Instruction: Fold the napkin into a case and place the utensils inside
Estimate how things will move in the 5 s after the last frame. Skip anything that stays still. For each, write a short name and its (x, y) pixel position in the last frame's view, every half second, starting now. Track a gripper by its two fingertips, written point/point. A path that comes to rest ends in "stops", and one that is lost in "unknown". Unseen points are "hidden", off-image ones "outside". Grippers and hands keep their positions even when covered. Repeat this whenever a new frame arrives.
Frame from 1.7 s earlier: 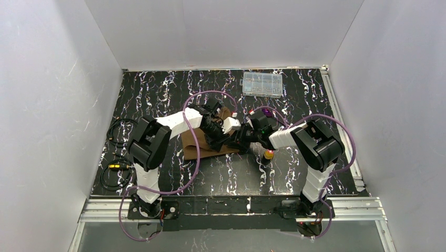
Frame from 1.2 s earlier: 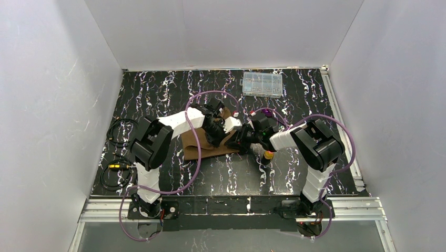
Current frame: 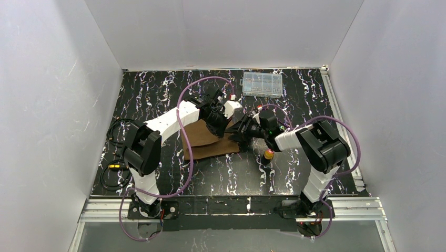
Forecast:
left gripper: (220, 137)/(223, 135) (211, 137)/(216, 136) (203, 136)/(209, 137) (197, 138)/(204, 140) (194, 144)/(201, 146) (191, 149)/(198, 152) (190, 152)/(196, 155) (189, 155)/(194, 158) (187, 157)/(192, 160) (184, 157)/(188, 159) (179, 149)/(183, 151)
right gripper: (226, 131)/(230, 139) (227, 132)/(231, 138) (227, 133)/(232, 137) (229, 134)/(233, 138) (230, 136)/(235, 139) (232, 138)/(237, 140) (230, 131)/(234, 133) (227, 123)/(232, 125) (227, 117)/(231, 119) stops

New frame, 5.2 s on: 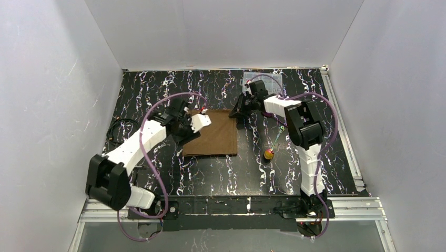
left gripper: (177, 143)/(181, 145) (180, 156)/(182, 160) (184, 156)/(184, 164) (187, 153)/(186, 164) (188, 146)/(187, 158) (187, 153)/(185, 165) (189, 152)/(185, 163) (193, 151)/(188, 160) (194, 150)/(190, 158) (195, 150)/(192, 156) (196, 150)/(193, 154)
right gripper: (230, 115)/(233, 117) (235, 111)/(239, 114) (237, 111)/(242, 115) (239, 113)/(245, 117) (231, 127)/(237, 130) (229, 134)/(235, 138) (231, 141)/(244, 150) (224, 160)/(241, 164) (222, 160)/(236, 163) (223, 157)/(233, 160) (223, 153)/(230, 157)

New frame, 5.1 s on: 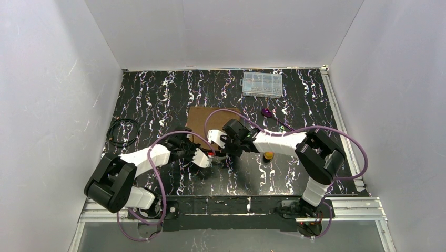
brown cloth napkin: (213, 130) (210, 134) (207, 145) (209, 164) (214, 165) (209, 154) (209, 154) (209, 154) (209, 153) (208, 152) (206, 149)
left gripper: (196, 150)/(193, 154) (192, 146)/(190, 150) (185, 150)/(183, 154) (184, 152)/(184, 154) (193, 140)/(197, 141) (188, 122)/(194, 123) (187, 123)/(193, 123) (191, 132)/(195, 132) (192, 131)/(196, 131) (192, 127)/(196, 127) (191, 123)/(196, 122)
right gripper: (223, 152)/(229, 156) (225, 150)/(230, 153) (228, 153)/(232, 156) (231, 153)/(236, 155) (235, 137)/(240, 137) (235, 126)/(242, 125) (234, 123)/(241, 122) (224, 123)/(231, 124) (212, 124)/(220, 125) (207, 121)/(214, 123) (203, 118)/(211, 120)

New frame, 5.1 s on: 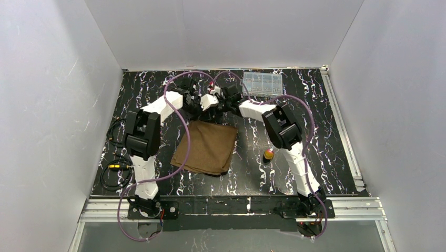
left gripper: (191, 121)/(196, 120) (190, 123)/(197, 123) (200, 140)/(201, 144) (209, 156)/(205, 165) (215, 166)/(209, 178) (217, 165)/(211, 177) (220, 163)/(214, 173) (224, 159)/(219, 170) (227, 158)/(221, 170) (223, 163)/(216, 177) (226, 160)/(220, 171)
right gripper: (203, 117)/(210, 120) (230, 104)/(237, 107) (234, 113)/(240, 116) (237, 122)/(243, 126) (237, 134)/(243, 138) (234, 148)/(238, 154) (233, 155)/(237, 162) (235, 156)/(239, 163) (239, 150)/(244, 155) (234, 134)/(239, 137) (235, 130)/(240, 133)

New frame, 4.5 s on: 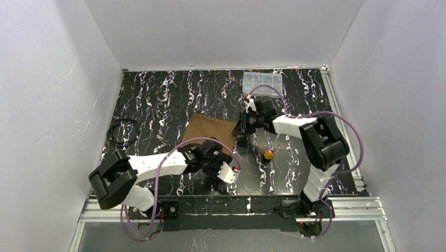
left gripper: (223, 164)/(215, 178) (226, 159)/(221, 171) (228, 154)/(224, 164) (230, 152)/(226, 162) (224, 136)/(222, 146) (193, 125)/(200, 121) (175, 132)/(185, 127) (168, 153)/(180, 148) (168, 163)/(181, 157) (169, 166)/(182, 162) (173, 165)/(184, 161)
right gripper: (233, 132)/(238, 136) (236, 129)/(240, 133) (236, 129)/(241, 133) (238, 128)/(243, 132) (240, 120)/(244, 125) (235, 120)/(239, 127) (225, 121)/(232, 133) (219, 155)/(232, 165) (218, 172)/(234, 178) (219, 175)/(236, 181) (219, 176)/(234, 182)

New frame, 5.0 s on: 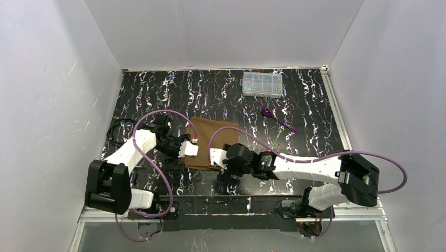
left gripper: (173, 164)/(185, 161) (179, 166)/(187, 160) (183, 166)/(188, 161) (187, 163)/(190, 159) (189, 158)/(192, 156) (188, 160)/(191, 157) (187, 161)/(190, 159) (185, 157)/(189, 156) (186, 152)/(189, 150) (186, 151)/(190, 149) (184, 148)/(189, 146)
right gripper: (219, 176)/(233, 182) (221, 173)/(232, 178) (221, 171)/(229, 175) (220, 171)/(227, 174) (223, 165)/(228, 168) (227, 168)/(232, 170) (230, 168)/(234, 169) (229, 161)/(233, 162) (227, 161)/(232, 163) (224, 157)/(231, 158) (224, 152)/(234, 155)

